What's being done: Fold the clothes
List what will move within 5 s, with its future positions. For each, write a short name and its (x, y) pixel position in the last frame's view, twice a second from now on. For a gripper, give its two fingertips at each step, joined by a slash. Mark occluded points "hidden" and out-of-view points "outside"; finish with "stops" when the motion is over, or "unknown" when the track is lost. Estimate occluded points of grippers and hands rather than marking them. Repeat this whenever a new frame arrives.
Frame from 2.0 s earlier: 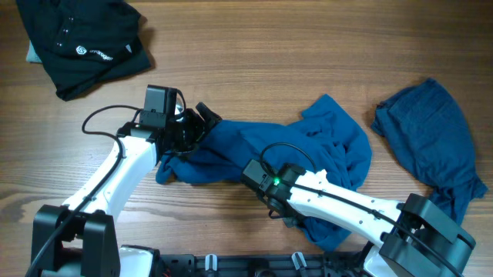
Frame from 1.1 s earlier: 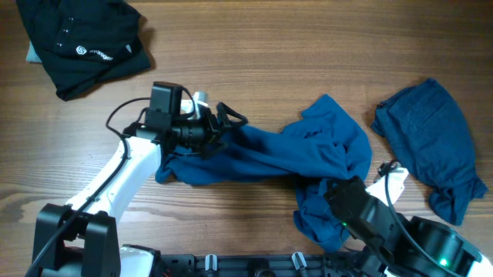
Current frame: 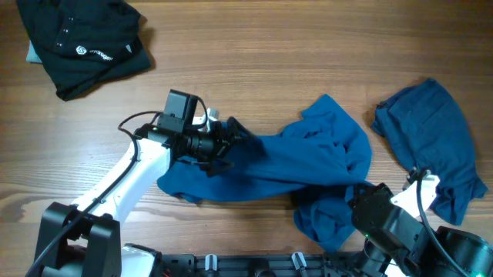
blue shirt: (285, 168) (284, 170) (283, 170) (283, 171) (283, 171) (283, 171) (285, 171) (286, 171) (292, 172) (300, 170) (305, 168)
robot's left gripper: (234, 163)/(255, 140) (214, 166)/(232, 138) (175, 164)/(195, 138) (168, 171)/(191, 147) (169, 178)/(192, 156) (174, 174)/(196, 153) (189, 169)/(204, 155) (195, 174)/(195, 174) (186, 155)/(186, 155) (173, 144)/(173, 144) (140, 147)/(140, 147)
robot's right gripper: (360, 188)/(360, 188) (371, 191)/(371, 191) (385, 189)/(386, 190) (386, 188)/(387, 190) (384, 186)/(385, 188) (381, 184)/(382, 186) (380, 184)/(382, 186) (379, 183)/(379, 183) (362, 163)/(362, 163) (382, 149)/(382, 150) (423, 142)/(423, 142)

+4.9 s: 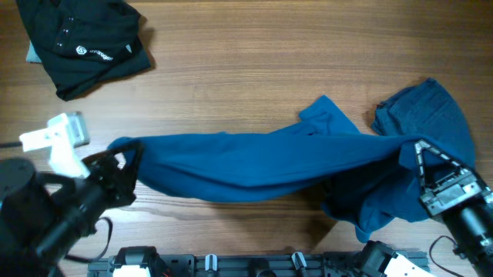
blue shirt: (304, 168) (310, 167) (300, 168) (283, 172) (259, 174) (252, 176) (238, 151) (235, 101) (242, 58) (241, 46) (240, 32)
robot's left gripper: (146, 145)/(146, 145) (119, 150)/(120, 150) (109, 156)/(109, 156) (99, 163)/(99, 163) (90, 176)/(90, 176) (82, 183)/(83, 183) (98, 105)/(98, 105) (112, 3)/(112, 3) outside outside outside
robot's right gripper: (419, 142)/(419, 143) (440, 142)/(440, 142) (436, 136)/(437, 137) (429, 139)/(429, 140) (407, 130)/(408, 130) (428, 126)/(428, 127) (379, 93)/(379, 94) (324, 13)/(325, 14) outside outside outside

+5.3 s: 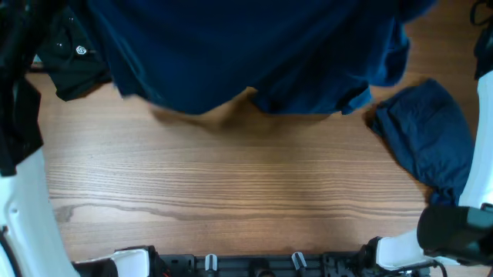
blue shirt: (243, 37) (231, 55) (251, 84) (265, 99) (255, 55) (248, 34) (255, 110) (268, 130) (284, 114) (286, 113) (265, 137)
robot's left gripper: outside outside (93, 53)/(94, 53) (98, 5)/(98, 5) outside (88, 73)/(92, 71) (120, 101)/(121, 101) (122, 0)/(122, 0) outside (119, 87)/(123, 85) (130, 96)/(143, 89)
robot's right gripper: outside outside (472, 32)/(473, 32) outside outside (437, 31)/(437, 31) (432, 77)/(433, 77) outside outside (403, 64)/(407, 67) (397, 67)/(421, 79)

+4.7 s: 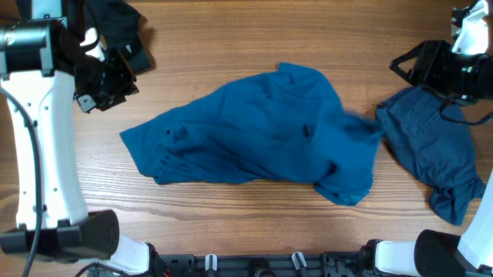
robot's left gripper: (130, 98)/(140, 92) (120, 105)/(155, 84) (154, 84)/(177, 74) (165, 97)/(193, 88) (142, 102)/(168, 89) (142, 111)/(166, 98) (130, 126)/(153, 111) (140, 130)/(159, 116) (151, 126)/(151, 126) stops
robot's right gripper: (393, 66)/(415, 77) (396, 67)/(421, 79) (378, 64)/(392, 68) (335, 67)/(355, 73) (326, 64)/(351, 72) (324, 63)/(349, 73) (325, 62)/(351, 71) (325, 60)/(351, 70) (322, 49)/(349, 58) (292, 62)/(319, 65) (293, 66)/(320, 67)

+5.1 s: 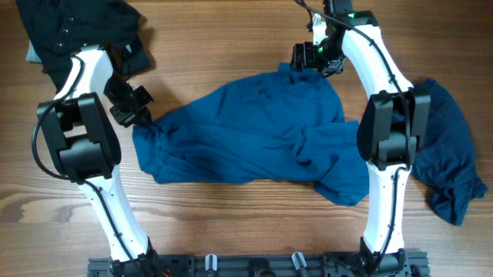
blue shirt: (267, 137) (267, 137) (266, 137) (265, 135) (262, 129) (262, 129) (262, 130) (262, 130) (262, 129) (258, 63) (236, 91)
robot's left gripper: (151, 126)/(151, 126) (151, 126)/(151, 126) (151, 126)/(151, 126) (148, 116)/(148, 116) (138, 97)/(138, 97) (135, 97)/(136, 97) (135, 97)/(136, 97) (136, 98)/(136, 97) (136, 95)/(137, 95) (122, 68)/(122, 68) (91, 81)/(91, 81)
robot's right gripper: (292, 69)/(318, 70) (284, 79)/(306, 78) (299, 84)/(299, 84) (310, 45)/(310, 45) (301, 38)/(326, 40) (290, 70)/(312, 70) (275, 79)/(299, 70) (275, 81)/(283, 78) (286, 72)/(286, 72) (324, 13)/(325, 13) (357, 20)/(358, 19)

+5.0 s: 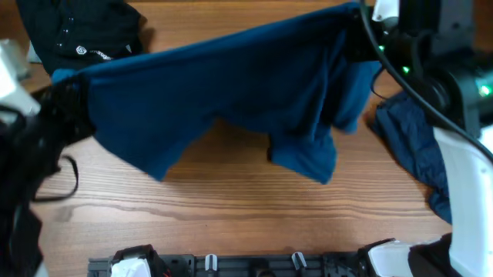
blue shirt: (236, 91) (265, 123) (270, 139) (265, 143) (250, 116) (246, 113) (245, 124) stops
robot's left gripper: (91, 81)/(91, 81) (89, 121)/(89, 121) (70, 146)/(70, 146) (69, 132)/(69, 132) (98, 38)/(98, 38) (135, 36)/(135, 36) (113, 45)/(142, 23) (123, 54)/(140, 40) (171, 46)/(171, 46) (188, 62)/(188, 62) (189, 61)/(189, 61)
robot's right gripper: (357, 20)/(358, 19) (409, 65)/(410, 65) (466, 88)/(467, 88) (444, 88)/(445, 88) (360, 29)/(361, 29) (332, 14)/(333, 15) (335, 18)/(362, 26) (337, 21)/(360, 25) (318, 44)/(319, 44) (314, 61)/(315, 61) (313, 62)/(314, 62)

